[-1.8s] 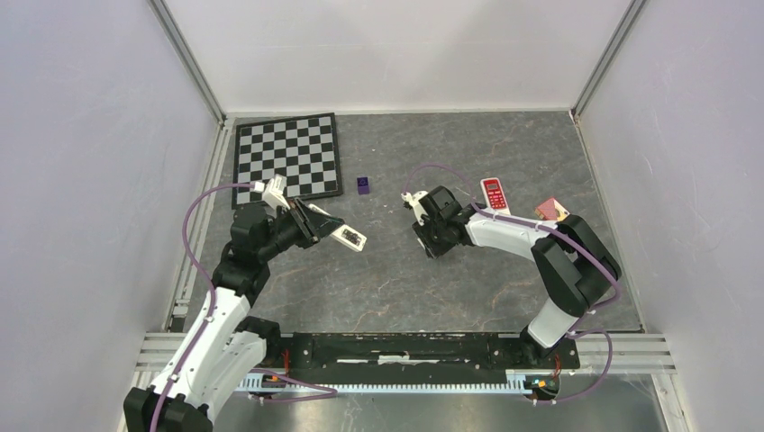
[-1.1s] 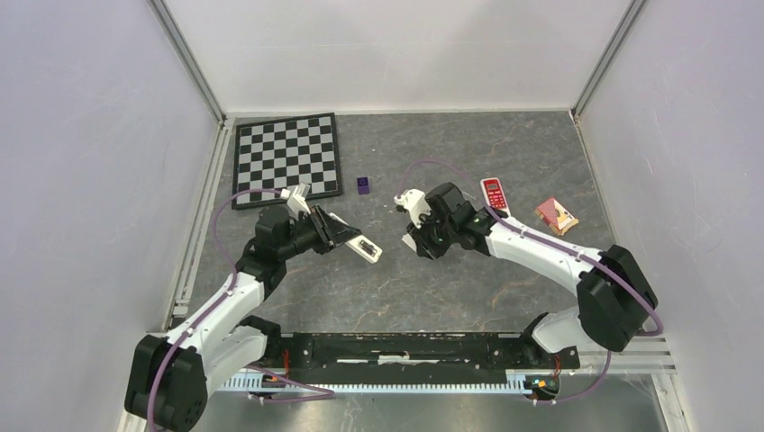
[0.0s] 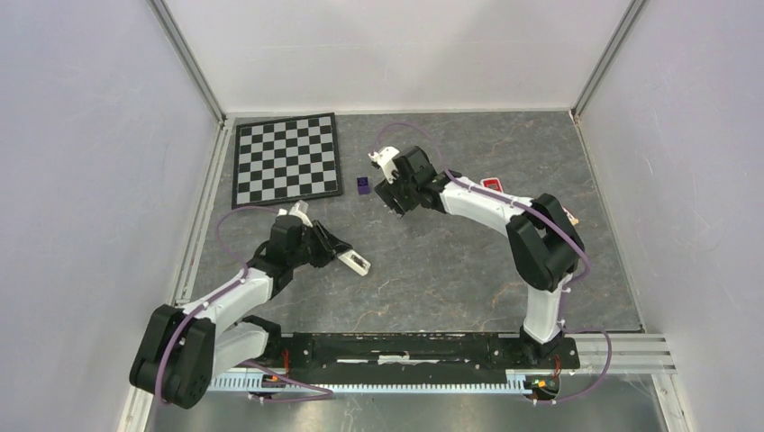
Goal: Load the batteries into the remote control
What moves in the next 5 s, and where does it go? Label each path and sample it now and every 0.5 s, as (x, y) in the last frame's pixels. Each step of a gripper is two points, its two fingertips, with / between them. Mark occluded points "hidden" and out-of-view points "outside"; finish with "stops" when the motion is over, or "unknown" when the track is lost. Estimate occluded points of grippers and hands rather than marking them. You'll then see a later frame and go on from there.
white remote control: (346, 254) (364, 255) (362, 262) (361, 261) (361, 260) (361, 260) (361, 260) (362, 270) stops
robot's left gripper: (347, 250)/(351, 247) (365, 250)/(368, 247) (360, 258)/(364, 252) (351, 266)/(361, 252) (344, 271)/(353, 257) (334, 259)/(344, 240) (333, 258)/(342, 244) (341, 259)/(344, 253) (335, 264)/(343, 246) (314, 276)/(328, 250) (312, 250)/(333, 228)
robot's right gripper: (394, 207)/(410, 192) (394, 213)/(404, 193) (392, 208)/(401, 189) (394, 208)/(400, 196) (396, 209)/(400, 201) (400, 212)/(403, 206) (401, 212)/(404, 208) (401, 212)/(403, 208) (399, 214)/(404, 208) (397, 222)/(407, 209) (403, 227)/(417, 212)

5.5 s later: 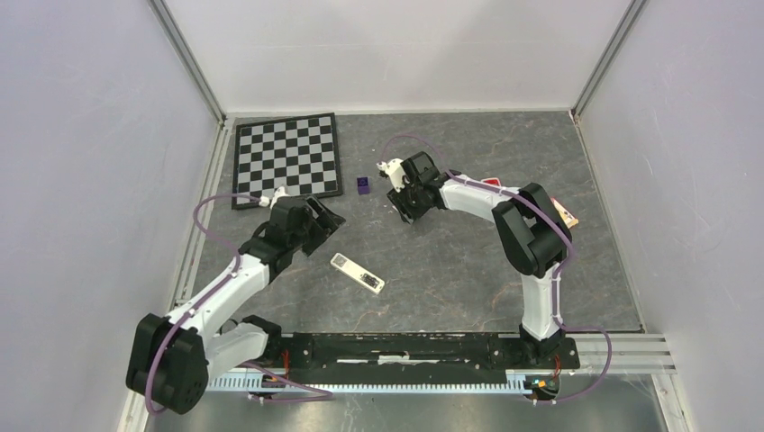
white battery cover: (400, 211) (400, 211) hidden hidden hidden hidden hidden hidden (402, 222) (402, 223) (402, 230)
robot's left gripper: (325, 237)/(343, 220) (345, 233)/(362, 218) (362, 232)/(378, 218) (365, 229)/(379, 216) (365, 227)/(379, 215) (368, 228)/(381, 216) (373, 230)/(384, 219) stops
robot's right gripper: (404, 219)/(412, 211) (405, 217)/(410, 212) (410, 228)/(416, 222) (402, 219)/(414, 208) (401, 214)/(407, 210) (403, 220)/(408, 216) (399, 222)/(409, 213) (405, 231)/(418, 220) (407, 227)/(412, 223) (407, 227)/(411, 224) (406, 234)/(410, 231)

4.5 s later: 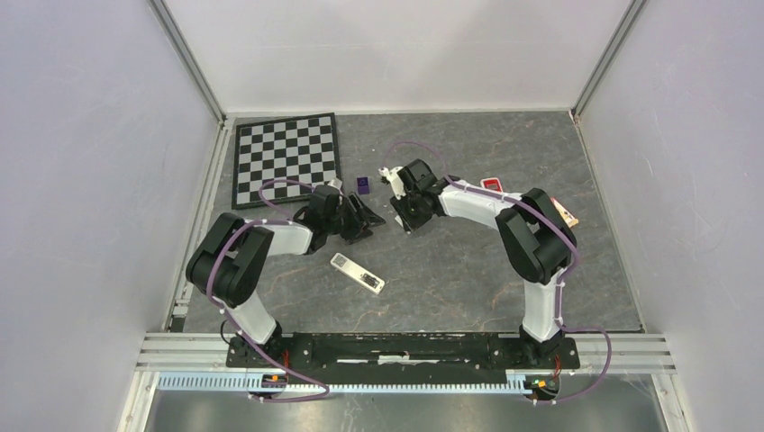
white battery cover: (402, 223) (402, 230) (397, 238) (392, 242) (397, 237) (405, 230) (408, 221) (407, 215) stops
robot's left gripper: (373, 231)/(384, 221) (377, 231)/(389, 220) (385, 237)/(395, 227) (391, 241)/(392, 239) (393, 237)/(393, 237) (399, 229)/(399, 229) (402, 212)/(402, 212) stops
robot's right gripper: (407, 227)/(411, 224) (406, 235)/(410, 231) (400, 242)/(404, 239) (396, 244)/(399, 240) (397, 241)/(406, 233) (416, 221)/(437, 211) (419, 219)/(427, 214) (416, 220)/(422, 216) (416, 218)/(419, 216) stops

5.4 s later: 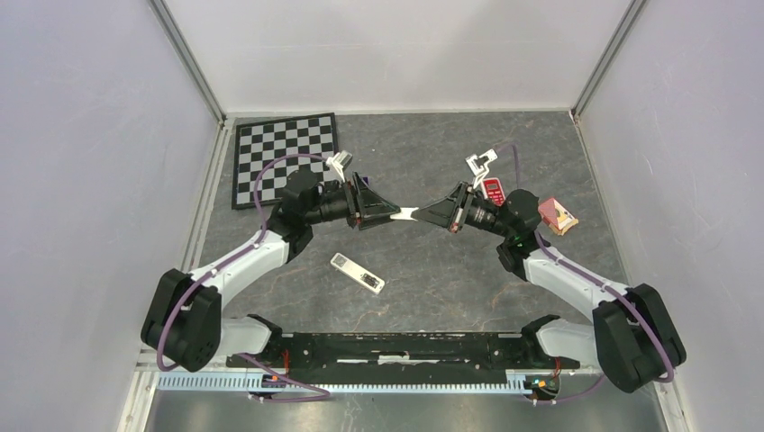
white battery cover: (403, 214) (410, 235) (413, 239) (413, 241) (405, 245) (395, 250) (386, 254) (382, 256) stops
robot's left gripper: (394, 216)/(399, 209) (351, 249)/(353, 248) (344, 301)/(347, 300) (355, 282)/(366, 280) (363, 269)/(373, 267) (341, 274)/(367, 265) (336, 271)/(357, 258) stops
robot's right gripper: (413, 213)/(413, 213) (415, 236)/(415, 236) (418, 239)/(418, 239) (418, 241)/(418, 241) (413, 247)/(413, 247) (396, 250)/(396, 250) (390, 255)/(390, 255) stops

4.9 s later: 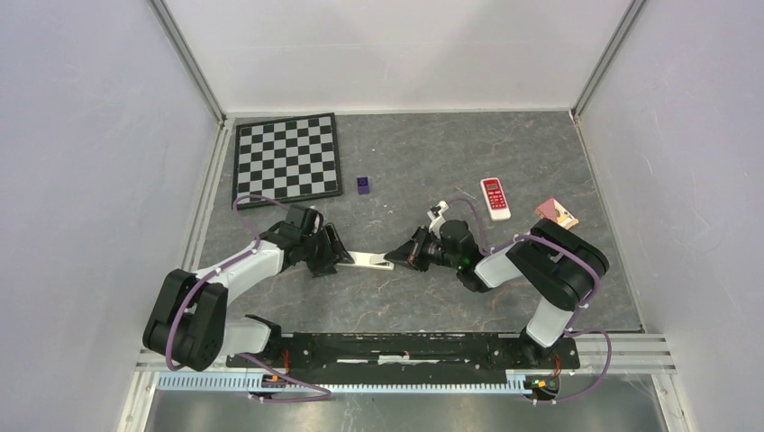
robot's right gripper: (385, 258)/(385, 258) (386, 259)/(386, 259) (383, 262)/(386, 264) (385, 259)/(389, 262) (392, 263)/(402, 268) (389, 257)/(396, 260) (391, 257)/(394, 257) stops

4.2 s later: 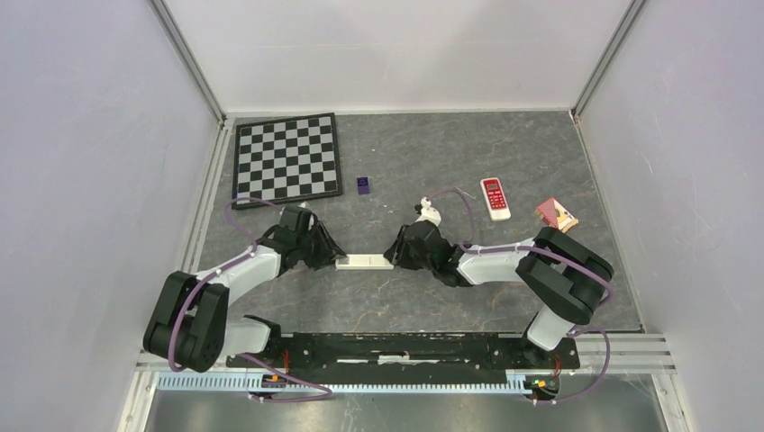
white remote control: (364, 261) (365, 263) (366, 265) (368, 266) (368, 266) (368, 266) (368, 266) (368, 266) (368, 263) (369, 259) (380, 246)
white battery cover: (381, 261) (382, 263) (383, 265) (384, 266) (384, 266) (384, 266) (384, 266) (384, 266) (385, 264) (385, 260) (394, 251)
robot's left gripper: (337, 261)/(345, 256) (338, 260)/(345, 256) (338, 260)/(345, 255) (337, 266)/(353, 257) (337, 267)/(350, 259) (339, 267)/(349, 261) (340, 266)/(347, 261) (322, 256)/(344, 242) (296, 244)/(323, 225) (282, 241)/(310, 222) (278, 239)/(306, 220)
robot's right gripper: (386, 255)/(393, 257) (386, 255)/(392, 257) (385, 252)/(393, 255) (379, 261)/(404, 262) (389, 260)/(398, 259) (392, 260)/(396, 260) (390, 260)/(397, 261) (385, 255)/(408, 236) (378, 275)/(383, 245) (371, 273)/(373, 256) (379, 248)/(382, 239)

